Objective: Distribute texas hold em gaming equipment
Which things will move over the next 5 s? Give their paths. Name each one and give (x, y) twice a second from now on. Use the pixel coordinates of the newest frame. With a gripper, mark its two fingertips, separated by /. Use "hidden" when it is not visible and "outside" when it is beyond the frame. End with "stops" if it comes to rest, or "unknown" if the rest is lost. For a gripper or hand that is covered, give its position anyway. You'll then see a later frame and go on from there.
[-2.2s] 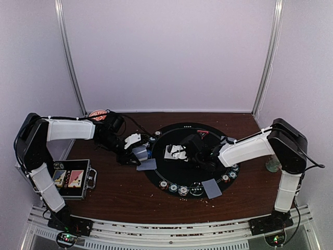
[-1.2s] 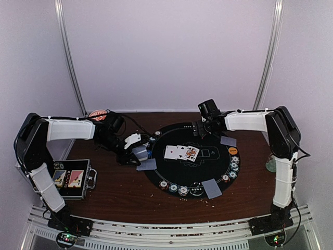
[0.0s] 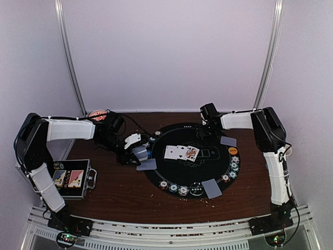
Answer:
robot's right gripper: (198, 133)/(210, 132) (199, 133)/(209, 132) (186, 132)/(195, 128) (166, 136)/(174, 130) (157, 144)/(164, 137) (155, 146)/(162, 140) (155, 150)/(162, 143) (153, 147)/(165, 138) (159, 143)/(171, 140) (142, 151)/(153, 152) (138, 150)/(148, 151)

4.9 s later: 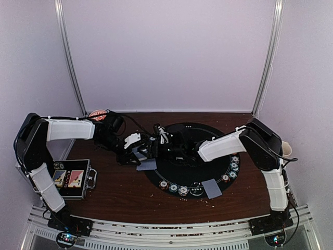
blue-backed playing card: (140, 153) (141, 152) (142, 151) (143, 151) (161, 153) (179, 155) (195, 157) (200, 159) (202, 158) (201, 154) (202, 154)
robot's right gripper: (138, 150)/(148, 151) (140, 151)/(146, 152) (143, 150)/(147, 150) (147, 149)/(148, 149) (151, 146)/(151, 146) (187, 134)/(187, 134) (196, 155)/(196, 155) (200, 155)/(200, 155) (202, 152)/(203, 152) (200, 148)/(201, 146) (200, 145)/(203, 141)

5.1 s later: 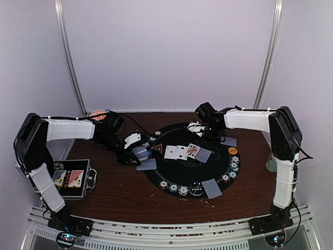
blue-backed playing card: (140, 153) (140, 153) (140, 153) (140, 153) (140, 153) (140, 153) (141, 152) (142, 151) (148, 148) (168, 140) (198, 151)
robot's right gripper: (201, 145)/(204, 141) (191, 138)/(203, 125) (166, 141)/(179, 138) (146, 149)/(158, 148) (140, 150)/(151, 151) (140, 151)/(149, 152) (143, 151)/(150, 150) (148, 149)/(150, 149) (149, 148)/(149, 148) (174, 130)/(174, 130) (201, 147)/(201, 147)

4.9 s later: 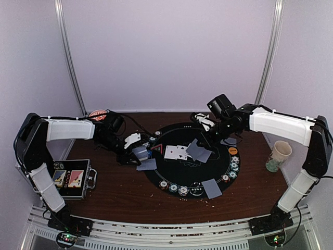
blue-backed playing card: (196, 149) (205, 156) (211, 162) (213, 162) (214, 160) stops
robot's right gripper: (198, 144)/(198, 144) (208, 151)/(208, 151) (212, 157)/(212, 157) (215, 154)/(215, 154) (216, 151)/(216, 150) (216, 149)/(217, 148) (214, 147)/(217, 144) (205, 156)/(214, 143) (212, 172)/(221, 157) (215, 168)/(224, 153) (215, 167)/(224, 153)

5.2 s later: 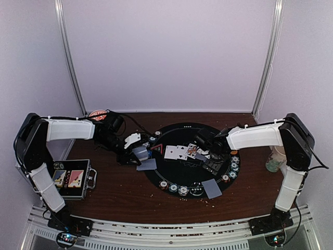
blue-backed card deck: (140, 153) (140, 153) (140, 153) (140, 153) (140, 153) (141, 153) (141, 154) (141, 155) (142, 156) (159, 142) (177, 128)
robot's left gripper: (139, 157)/(140, 164) (139, 157)/(140, 164) (139, 157)/(140, 164) (139, 157)/(140, 164) (139, 157)/(140, 164) (140, 156)/(141, 163) (141, 156)/(141, 164) (141, 158)/(142, 166) (141, 158)/(141, 166) (141, 154)/(141, 170) (135, 140)/(138, 156)
robot's right gripper: (212, 168)/(222, 154) (211, 166)/(221, 152) (214, 164)/(224, 149) (212, 163)/(223, 148) (181, 134)/(196, 132) (150, 149)/(160, 153) (141, 148)/(148, 153) (140, 150)/(145, 154) (139, 155)/(141, 156) (143, 157)/(143, 157) (181, 125)/(181, 125)

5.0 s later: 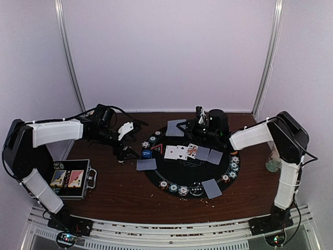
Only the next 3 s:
blue-backed card deck: (176, 128) (191, 122) (192, 122) (193, 124) stops
robot's left gripper: (136, 141)/(139, 157) (132, 136)/(137, 151) (131, 134)/(136, 148) (131, 133)/(136, 148) (127, 129)/(134, 143) (96, 108)/(110, 119) (81, 124)/(97, 136)
robot's right gripper: (178, 126)/(178, 126) (193, 120)/(194, 121) (194, 120)/(195, 121) (194, 119)/(201, 126) (206, 108)/(221, 114) (225, 116)/(245, 118) (236, 139)/(256, 140)

